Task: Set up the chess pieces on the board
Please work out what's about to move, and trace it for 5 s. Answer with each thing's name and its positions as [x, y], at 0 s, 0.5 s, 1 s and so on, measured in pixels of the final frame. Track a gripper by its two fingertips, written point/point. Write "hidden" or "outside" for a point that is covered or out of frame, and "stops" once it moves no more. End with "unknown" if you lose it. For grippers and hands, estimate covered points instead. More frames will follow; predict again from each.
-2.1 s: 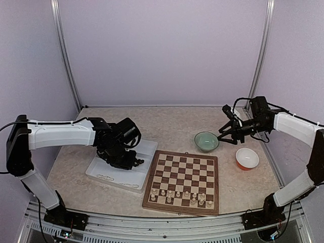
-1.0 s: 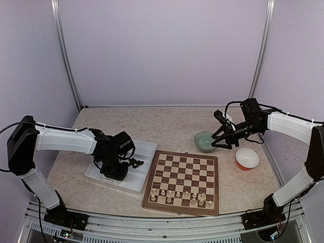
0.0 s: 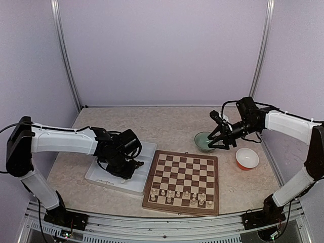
tall white chess piece: [124, 180] [147, 144] [163, 141] [166, 144] [166, 144] [165, 145] [164, 146] [181, 135] [181, 175] [179, 191] [178, 201]
white chess knight: hidden hidden [158, 148] [161, 149] [163, 149] [163, 155] [160, 156] [144, 142] [134, 115] [133, 114] [131, 113]
robot's left gripper: [126, 176]/[130, 177] [142, 149]/[146, 150] [159, 148]/[163, 149] [163, 149]/[166, 150] [162, 147]/[168, 150] [159, 154]/[167, 158] [160, 156]/[163, 158] [142, 142]/[144, 143] [137, 116]/[140, 116] [142, 108]/[144, 109] [133, 113]/[135, 113]
robot's right gripper: [209, 146]/[208, 138] [197, 132]/[195, 119] [173, 139]/[171, 135] [169, 142]/[166, 139] [167, 142]/[166, 141] [167, 142]/[166, 141] [168, 141]/[167, 141] [185, 128]/[185, 127] [181, 180]/[180, 178] [180, 198]/[178, 195] [179, 202]/[177, 199]

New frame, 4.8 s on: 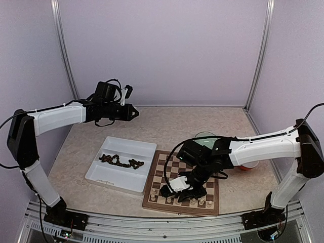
white chess knight: [133, 113] [131, 112] [131, 112] [132, 113] [135, 114] [163, 141] [175, 156] hidden hidden [188, 139] [190, 131]
robot's left gripper: [136, 114]/[138, 114] [133, 113]/[135, 113] [134, 113]/[136, 113] [134, 114]/[136, 114] [136, 113]/[138, 113] [172, 152]/[173, 152] [177, 163]/[178, 163] [179, 168]/[179, 168] [179, 168]/[181, 168] [162, 127]/[169, 129] [154, 98]/[169, 103]
robot's right gripper: [179, 201]/[177, 198] [178, 201]/[176, 199] [177, 200]/[176, 198] [177, 202]/[176, 199] [178, 197]/[173, 188] [189, 149]/[188, 138] [184, 158]/[181, 147] [181, 167]/[178, 158] [181, 163]/[180, 160] [189, 145]/[189, 142] [189, 137]/[188, 134]

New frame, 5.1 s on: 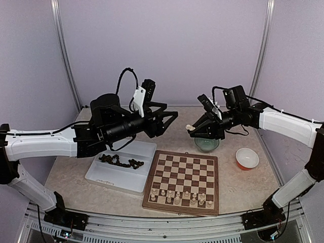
white chess knight: [190, 128] [191, 129] [192, 130] [193, 130] [193, 134] [167, 186] [162, 199] hidden hidden hidden hidden
robot's left gripper: [166, 106]/[177, 114] [193, 126]/[196, 129] [187, 127]/[190, 131] [189, 127]/[192, 130] [189, 132]/[191, 133] [164, 183]/[165, 185] [161, 195]/[162, 197] [161, 198]/[162, 199] [160, 196]/[163, 200] [161, 196]/[163, 200] [164, 191]/[169, 197]
robot's right gripper: [191, 134]/[189, 132] [191, 135]/[190, 133] [192, 135]/[190, 133] [191, 136]/[190, 134] [193, 141]/[189, 135] [199, 139]/[198, 132] stops

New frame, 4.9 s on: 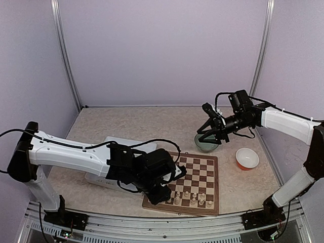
white chess pawn: [100, 181] [100, 181] [100, 181] [114, 185] [127, 188] hidden [117, 188] [116, 183] [119, 181] hidden [116, 182]
tall white chess piece: [108, 183] [108, 183] [108, 183] [120, 184] [131, 185] hidden hidden [122, 181] [125, 179] hidden [123, 182]
robot's left gripper: [164, 193]/[169, 199] [101, 164]/[118, 166] [94, 176]/[109, 175] [109, 184]/[123, 183] [129, 184]/[140, 185] [129, 187]/[138, 190] [124, 187]/[131, 190] [123, 180]/[129, 182] [127, 173]/[132, 175] [124, 178]/[133, 181] [123, 182]/[128, 184]

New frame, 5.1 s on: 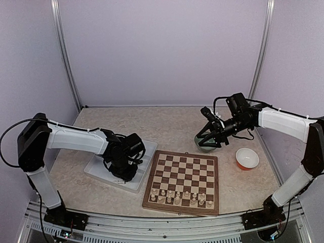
white chess pawn: [116, 182] [122, 183] hidden hidden hidden [164, 152] [168, 154] [173, 157] [192, 167] [209, 177] [210, 192]
tall white chess piece: [123, 182] [126, 178] hidden hidden hidden [161, 158] [166, 158] [164, 157] [155, 153] [148, 149] [145, 147]
robot's left gripper: [126, 178]/[130, 180] [125, 172]/[134, 174] [121, 181]/[128, 184] [123, 180]/[126, 181] [139, 168]/[142, 170] [158, 163]/[161, 165] [163, 164]/[165, 166] [163, 163]/[165, 165] [153, 158]/[156, 159] [147, 148]/[150, 150] [144, 147]/[147, 148]
robot's right gripper: [200, 144]/[198, 137] [199, 145]/[198, 137] [199, 146]/[198, 139] [199, 146]/[198, 139] [192, 140]/[190, 136] [174, 151]/[171, 147] [171, 152]/[168, 149] [170, 152]/[169, 152] [191, 144]/[191, 143] [210, 179]/[210, 178] [211, 193]/[210, 191]

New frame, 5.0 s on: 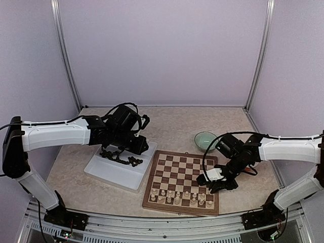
tall white chess piece: [145, 147] [145, 147] [147, 150] [169, 163] [174, 172] hidden [187, 150] [191, 138] [194, 134] [195, 136] [195, 137]
robot's left gripper: [144, 147]/[147, 148] [144, 147]/[147, 148] [147, 150]/[150, 151] [169, 165]/[171, 166] [176, 173]/[178, 173] [177, 177]/[178, 177] [169, 162]/[174, 164] [173, 122]/[184, 130] [183, 130]/[192, 139] [186, 125]/[192, 133] [191, 129]/[193, 132]
robot's right gripper: [211, 192]/[211, 190] [210, 196]/[209, 194] [208, 187]/[205, 180] [188, 160]/[186, 150] [181, 170]/[177, 161] [181, 177]/[177, 169] [184, 166]/[182, 162] [190, 144]/[189, 142] [192, 142]/[190, 140] [192, 145]/[190, 143] [192, 145]/[190, 144]

